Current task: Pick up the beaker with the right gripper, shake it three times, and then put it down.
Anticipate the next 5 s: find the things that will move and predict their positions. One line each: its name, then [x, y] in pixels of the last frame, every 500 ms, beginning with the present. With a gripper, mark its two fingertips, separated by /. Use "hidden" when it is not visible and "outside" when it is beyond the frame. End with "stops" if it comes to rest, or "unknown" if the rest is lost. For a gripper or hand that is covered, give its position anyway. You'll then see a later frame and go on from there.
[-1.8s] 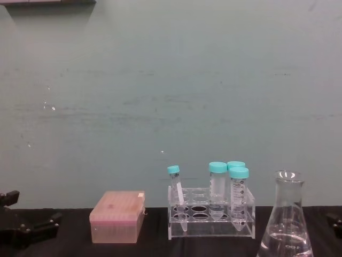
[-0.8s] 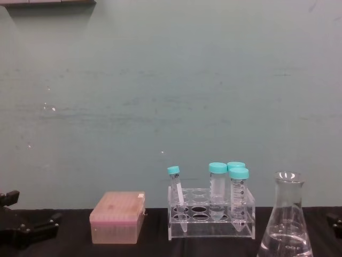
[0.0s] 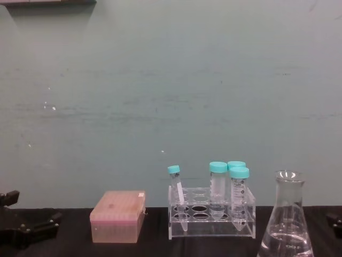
robot's right gripper: [329, 228]/outside [330, 223]/outside [336, 157]/outside [302, 165]/[335, 149] [295, 189]/[326, 171] [291, 216]/[322, 196] [280, 216]/[310, 195] [269, 215]/[300, 194] [265, 213]/[295, 193] [259, 213]/[290, 193] [260, 212]/[288, 194]

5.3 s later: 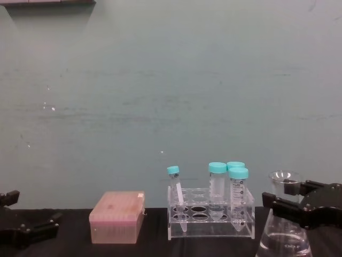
clear glass conical flask: [284, 229] [283, 228] [284, 217] [268, 199] [257, 191] [267, 187] [286, 181] [299, 174] [303, 174] [289, 196] [286, 203]
robot's right gripper: [264, 209]/[284, 196] [267, 207]/[281, 197] [269, 190]/[283, 182] [262, 167]/[276, 166] [272, 146]/[281, 159] [276, 152]/[283, 168] [271, 146]/[285, 143] [278, 167]/[286, 145] [276, 168]/[285, 146] [270, 167]/[283, 157] [270, 172]/[283, 164]

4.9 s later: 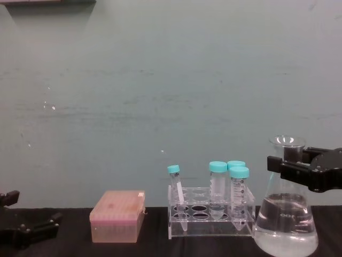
clear glass conical flask: [286, 203] [286, 203] [286, 203] [279, 204] [268, 191] [285, 189] [316, 179] [318, 182] [293, 198] [292, 200] [292, 201]
robot's right gripper: [270, 171]/[283, 163] [270, 172]/[283, 164] [270, 172]/[283, 164] [271, 166]/[284, 163] [283, 143]/[291, 158] [289, 147]/[297, 161] [290, 167]/[300, 149] [294, 181]/[299, 158] [280, 163]/[293, 156] [278, 166]/[291, 161] [279, 165]/[292, 160]

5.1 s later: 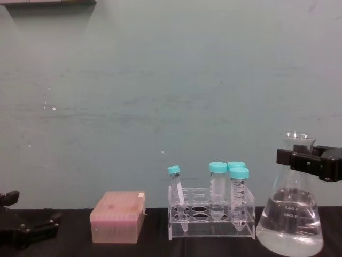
clear glass conical flask: [292, 201] [282, 196] [266, 163] [297, 179] [318, 172] [307, 188] [292, 203] [292, 201] [295, 200] [299, 201] [306, 192]
robot's right gripper: [279, 165]/[292, 160] [281, 150]/[292, 155] [291, 121]/[293, 142] [293, 142]/[306, 142] [293, 163]/[302, 141] [286, 168]/[298, 152] [281, 164]/[294, 163] [280, 161]/[293, 157] [280, 161]/[294, 157] [286, 163]/[299, 159] [299, 153]/[312, 150]

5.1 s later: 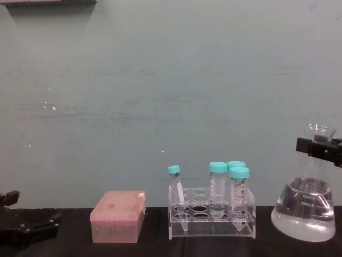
clear glass conical flask: [307, 190] [299, 204] [289, 216] [283, 221] [282, 224] [281, 227] [279, 228] stops
robot's right gripper: [298, 153]/[312, 151] [292, 166]/[305, 165] [279, 181]/[292, 179] [272, 191]/[285, 188] [272, 195]/[285, 192] [270, 196]/[283, 193] [267, 199]/[280, 195] [267, 199]/[280, 195] [269, 200]/[282, 196] stops

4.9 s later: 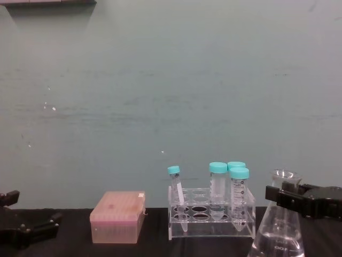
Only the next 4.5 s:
robot's right gripper: [268, 202]/[281, 197] [267, 203]/[280, 199] [267, 204]/[280, 199] [261, 207]/[287, 199] [260, 207]/[288, 198] [260, 205]/[287, 195] [262, 182]/[289, 174] [284, 142]/[316, 137] [321, 159]/outside [338, 185]/outside

